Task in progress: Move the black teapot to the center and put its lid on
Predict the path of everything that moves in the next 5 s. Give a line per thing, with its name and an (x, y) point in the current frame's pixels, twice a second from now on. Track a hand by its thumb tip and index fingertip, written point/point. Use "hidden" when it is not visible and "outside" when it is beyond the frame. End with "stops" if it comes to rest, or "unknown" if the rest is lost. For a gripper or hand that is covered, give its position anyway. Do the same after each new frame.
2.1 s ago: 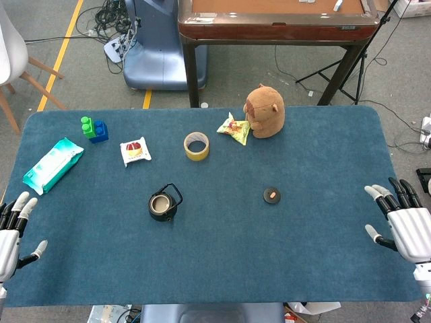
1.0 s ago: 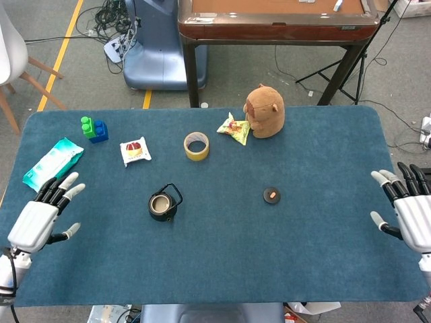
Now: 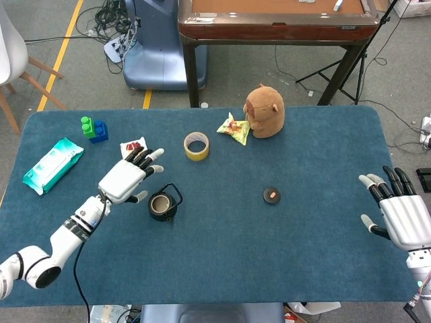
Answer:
black teapot: (164, 204) (164, 204) (164, 204) (164, 204) (164, 204) (164, 204) (164, 204) (165, 203) (166, 197) (184, 206) (201, 207)
left robot hand: (147, 192)/(163, 169) (166, 195)/(180, 177) (169, 197)/(185, 178) (170, 198)/(186, 179) (171, 199)/(186, 180) (172, 197)/(186, 181) (174, 196)/(180, 192) (166, 195)/(172, 189) (165, 192)/(169, 186) (181, 199)/(185, 192) (199, 203)/(203, 197)
right robot hand: (362, 215)/(360, 176) (362, 216)/(360, 177) (366, 217)/(364, 178) (371, 218)/(371, 178) (373, 218)/(372, 179) (374, 217)/(373, 178) (374, 217)/(374, 178) (371, 216)/(371, 177) (365, 216)/(364, 177) (359, 218)/(357, 179) (363, 218)/(361, 179)

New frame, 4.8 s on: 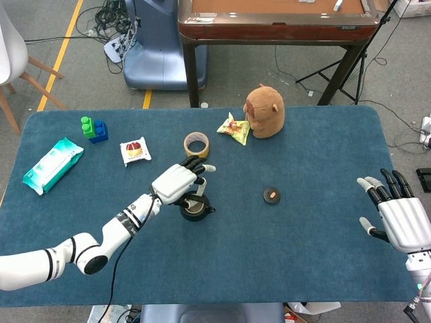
black teapot: (195, 206) (209, 208) (220, 212) (220, 207) stops
left robot hand: (193, 203)/(198, 196) (207, 203)/(211, 197) (218, 202)/(222, 196) (220, 199)/(224, 193) (222, 198)/(242, 169) (206, 192)/(226, 157) (151, 182)/(162, 142) (98, 195)/(97, 154) (69, 217)/(62, 177) (59, 231)/(51, 192) (57, 237)/(50, 197)
right robot hand: (360, 218)/(358, 179) (367, 219)/(366, 180) (373, 219)/(372, 180) (378, 219)/(378, 180) (376, 219)/(377, 180) (369, 218)/(367, 179) (343, 221)/(334, 185) (318, 219)/(304, 185) (304, 214)/(288, 183) (295, 211)/(279, 183) (287, 209)/(273, 184)

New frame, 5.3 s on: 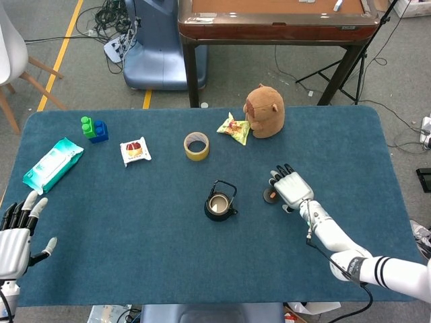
round black teapot lid: (271, 195) (271, 195) (271, 195) (271, 195) (265, 194) (241, 194) (219, 196) (216, 200) (217, 203) (217, 203) hidden
left robot hand: (55, 238)/(46, 199) (52, 238)/(42, 199) (50, 239)/(39, 200) (49, 240)/(37, 201) (48, 240)/(36, 201) (50, 241)/(38, 202) (50, 243)/(39, 203) (49, 244)/(38, 205) stops
right robot hand: (284, 207)/(271, 183) (279, 205)/(266, 183) (277, 204)/(265, 183) (275, 203)/(263, 186) (268, 201)/(257, 186) (245, 201)/(232, 185) (222, 202)/(208, 187) (218, 204)/(204, 192) (218, 206)/(203, 195) (218, 206)/(203, 196) (220, 208)/(206, 201)

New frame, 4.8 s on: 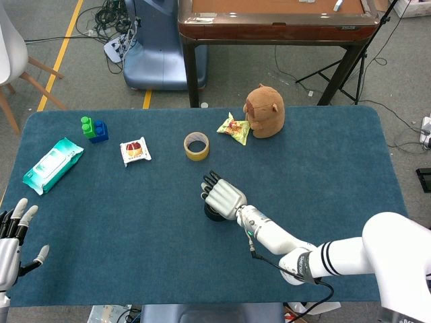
right robot hand: (219, 207)/(204, 198) (221, 210)/(208, 204) (224, 208)/(212, 199) (243, 205)/(230, 186) (278, 203)/(262, 179) (259, 213)/(242, 194) (229, 211)/(217, 200) (221, 211)/(209, 202) (226, 210)/(213, 200) (255, 204)/(240, 181) (317, 199)/(309, 165)

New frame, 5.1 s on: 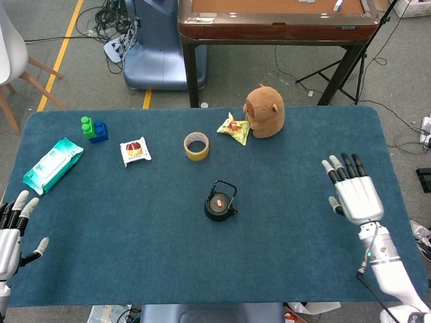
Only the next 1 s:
right robot hand: (330, 198)/(323, 161) (359, 217)/(357, 178) (364, 219)/(363, 181)

